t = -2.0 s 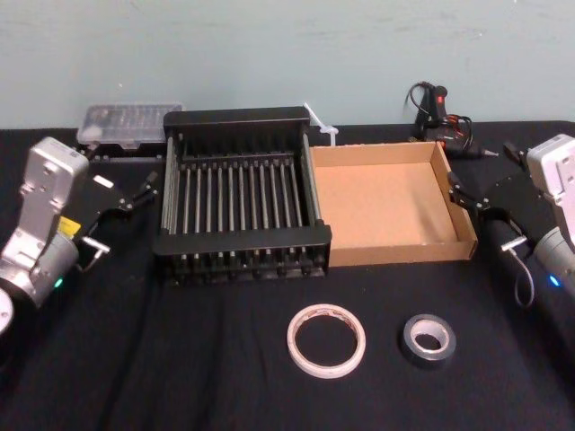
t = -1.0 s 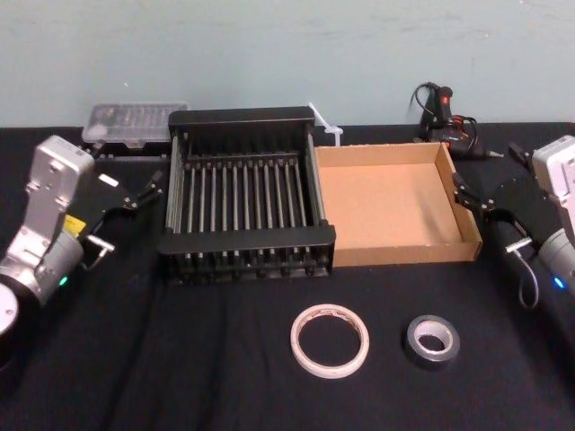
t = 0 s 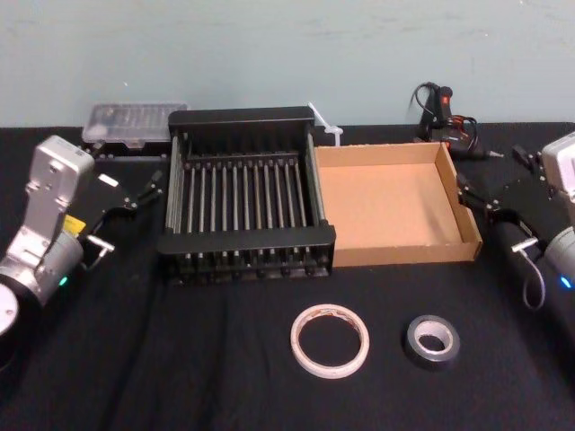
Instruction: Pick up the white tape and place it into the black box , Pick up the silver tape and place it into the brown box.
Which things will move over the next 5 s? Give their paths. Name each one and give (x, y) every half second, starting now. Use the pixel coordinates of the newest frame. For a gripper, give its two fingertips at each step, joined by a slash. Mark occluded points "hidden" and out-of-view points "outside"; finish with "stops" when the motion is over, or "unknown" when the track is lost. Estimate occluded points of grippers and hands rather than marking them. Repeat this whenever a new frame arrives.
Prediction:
robot's right gripper: (463, 177)/(516, 153) (470, 191)/(521, 166) (465, 242)/(513, 215) (455, 295)/(498, 263) (443, 324)/(484, 290) (436, 326)/(476, 295) (432, 330)/(472, 299) (429, 332)/(468, 302) (428, 333)/(467, 303) (429, 331)/(467, 303) (436, 325)/(459, 308)

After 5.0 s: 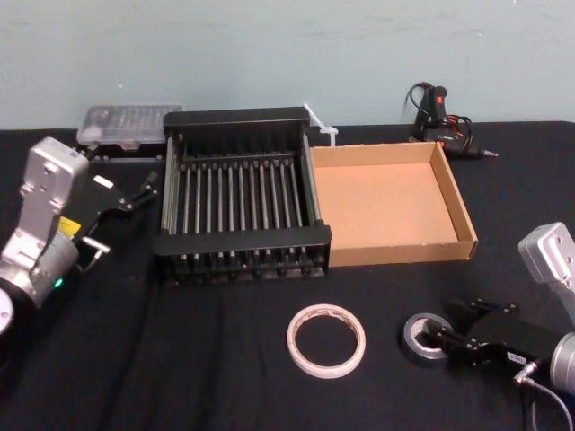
silver duct tape roll: (428, 339) (435, 336) (438, 338) (442, 300) (446, 263) (448, 231) (442, 222) (437, 212) (431, 207) (425, 222) (425, 222)
robot's right gripper: (436, 325)/(459, 308) (447, 320)/(453, 315) (446, 320)/(453, 315) (452, 306)/(458, 301) (462, 258)/(469, 253) (459, 211)/(467, 207) (449, 191)/(457, 188) (444, 188)/(451, 185) (439, 189)/(454, 183) (429, 193)/(462, 179) (424, 195)/(469, 177)

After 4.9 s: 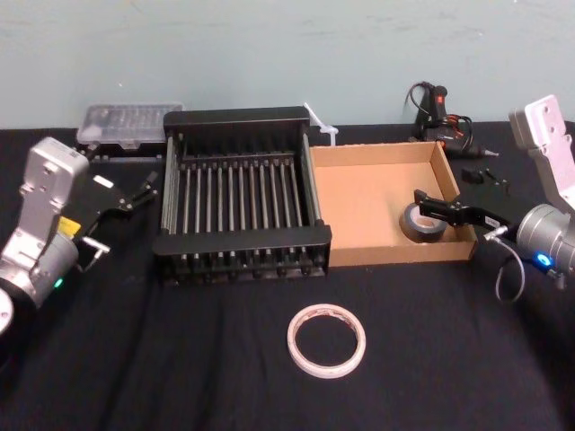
robot's right gripper: (424, 196)/(468, 177) (427, 196)/(473, 178) (413, 234)/(455, 208) (383, 272)/(420, 237) (363, 295)/(397, 258) (351, 317)/(383, 277) (345, 327)/(376, 287) (338, 333)/(368, 293) (333, 338)/(362, 297) stops

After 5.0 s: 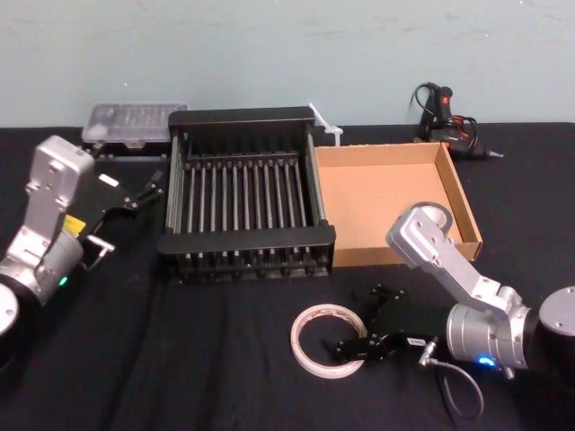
white tape roll: (328, 341) (328, 341) (328, 341) (327, 345) (330, 350) (334, 348) (355, 323) (386, 286) (398, 254) (399, 226) (375, 208)
robot's right gripper: (330, 339)/(360, 299) (330, 339)/(360, 299) (334, 332)/(354, 304) (343, 323)/(350, 313) (346, 321)/(349, 316) (347, 320)/(350, 315) (373, 294)/(376, 290) (407, 259)/(411, 255) (431, 227)/(435, 225) (424, 205)/(428, 202) (397, 185)/(401, 183)

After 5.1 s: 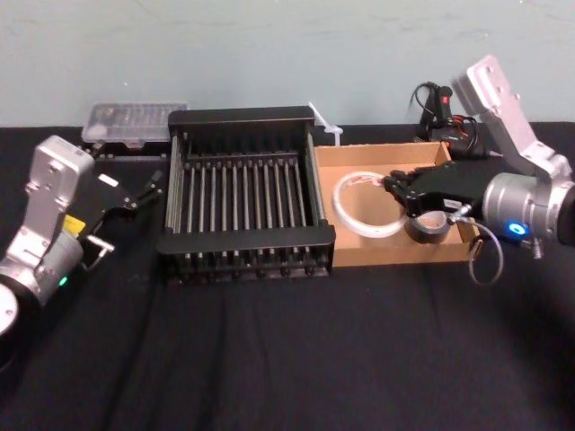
white tape roll: (370, 205) (339, 196) (311, 188) (294, 180) (287, 173) (287, 174) (286, 191) (285, 208) stops
robot's right gripper: (388, 182)/(393, 179) (357, 173)/(361, 169) (331, 164)/(335, 161) (313, 156)/(317, 153) (307, 151)/(311, 148) (307, 152)/(312, 149) (297, 158)/(317, 143) (288, 164)/(326, 137) (299, 156)/(340, 130) (359, 141)/(406, 113) (411, 167)/(464, 140)

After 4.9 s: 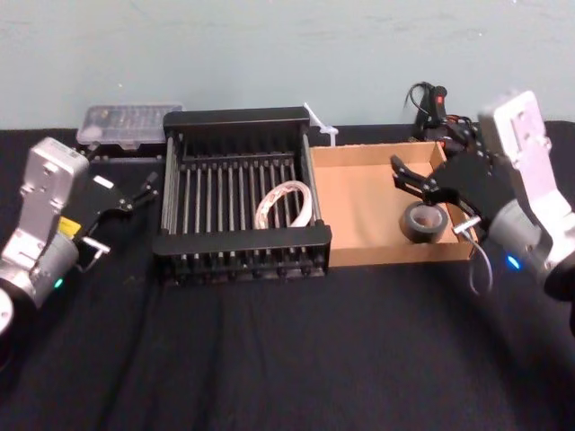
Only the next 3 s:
robot's right gripper: (404, 160)/(456, 133) (427, 191)/(483, 168) (439, 196)/(494, 176) stops

